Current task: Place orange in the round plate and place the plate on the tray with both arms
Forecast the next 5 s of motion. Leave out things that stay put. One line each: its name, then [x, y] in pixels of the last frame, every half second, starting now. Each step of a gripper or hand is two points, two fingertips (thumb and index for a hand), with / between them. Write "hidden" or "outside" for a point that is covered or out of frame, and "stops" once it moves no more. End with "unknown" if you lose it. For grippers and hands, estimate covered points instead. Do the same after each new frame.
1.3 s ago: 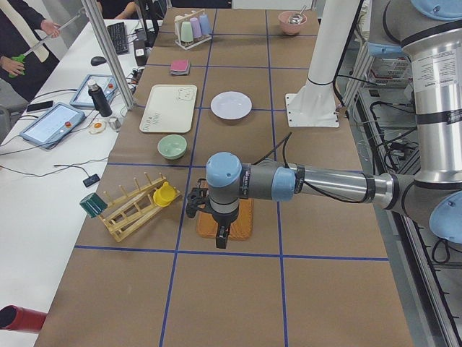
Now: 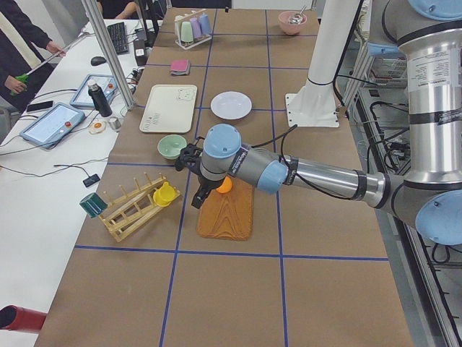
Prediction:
orange fruit: [223, 184] [223, 184] [223, 184] [223, 184] [223, 180] [224, 176] [224, 141] [225, 106] [229, 103] stops
robot's left gripper: [199, 204]/[212, 183] [208, 194]/[218, 174] [217, 189]/[225, 172] [220, 188]/[227, 172] [217, 191]/[224, 176] [219, 186]/[225, 173] [215, 147]/[219, 135] [223, 111]/[224, 101] [227, 110]/[227, 101] [227, 105]/[228, 94] [206, 115]/[212, 104]
robot's right gripper: [227, 13]/[227, 7] [226, 22]/[228, 17] [228, 22]/[229, 18] [228, 22]/[229, 18] [228, 22]/[229, 18] [228, 22]/[229, 18] [226, 22]/[228, 18] [222, 23]/[225, 21] [217, 27]/[222, 27] [215, 34]/[220, 36] [218, 41]/[225, 45]

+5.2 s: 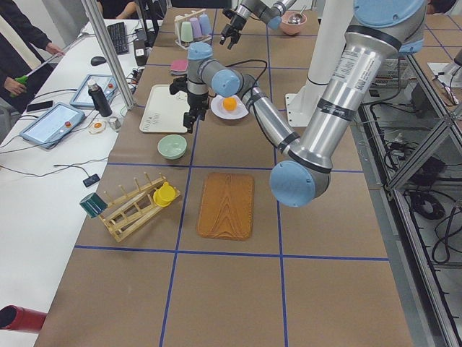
orange fruit: [230, 103] [230, 103] [230, 103] [230, 103] [230, 103] [230, 103] [226, 104] [220, 104] [213, 103] [200, 96] [178, 92]
round white plate: [231, 106] [231, 106] [231, 106] [231, 106] [231, 106] [231, 106] [228, 106] [224, 106] [219, 101] [207, 92] [185, 89]
green-handled reacher stick: [46, 62] [46, 62] [46, 62] [46, 62] [46, 62] [46, 62] [46, 62] [46, 62] [48, 59] [55, 55] [64, 52]
hand on the left: [23, 85]/[26, 88] [23, 85]/[26, 89] [23, 85]/[26, 89] [23, 85]/[26, 89] [23, 85]/[26, 89] [23, 85]/[26, 89] [23, 85]/[26, 89] [23, 85]/[26, 89] [24, 82]/[27, 86] [34, 74]/[37, 79] [62, 63]/[67, 68]
hand on the right: [61, 50]/[63, 56] [61, 50]/[63, 56] [61, 51]/[63, 56] [61, 51]/[63, 56] [61, 51]/[63, 56] [61, 51]/[63, 56] [61, 51]/[63, 56] [61, 51]/[63, 56] [60, 48]/[61, 54] [66, 45]/[66, 50] [74, 42]/[73, 47]
robot's left gripper: [191, 133]/[202, 121] [182, 191]/[198, 175] [192, 234]/[201, 210] [201, 239]/[207, 214] stops
robot's right gripper: [221, 45]/[228, 49] [232, 54]/[238, 59] [242, 61]/[248, 67] [248, 73]/[254, 80] [246, 83]/[252, 88] [239, 91]/[246, 95] [235, 95]/[240, 98] [234, 97]/[235, 97] [228, 88]/[228, 88] [220, 77]/[221, 78] [195, 78]/[196, 79]

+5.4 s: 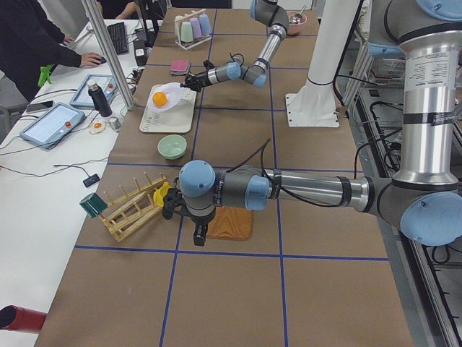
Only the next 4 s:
hand on the left: [97, 56]/[103, 60] [98, 56]/[105, 60] [98, 56]/[105, 60] [98, 56]/[105, 59] [98, 56]/[105, 59] [98, 56]/[105, 59] [89, 55]/[95, 59] [80, 54]/[83, 59] [70, 53]/[71, 59]
robot's left gripper: [202, 240]/[207, 214] [202, 240]/[207, 214] [203, 243]/[209, 217] [212, 252]/[217, 226] [221, 254]/[224, 228] [223, 252]/[227, 226] stops
robot's right gripper: [181, 86]/[181, 87] [186, 88]/[191, 92] [190, 72]/[200, 69] [195, 32]/[198, 25] [218, 10]/[217, 2] [233, 6]/outside stops

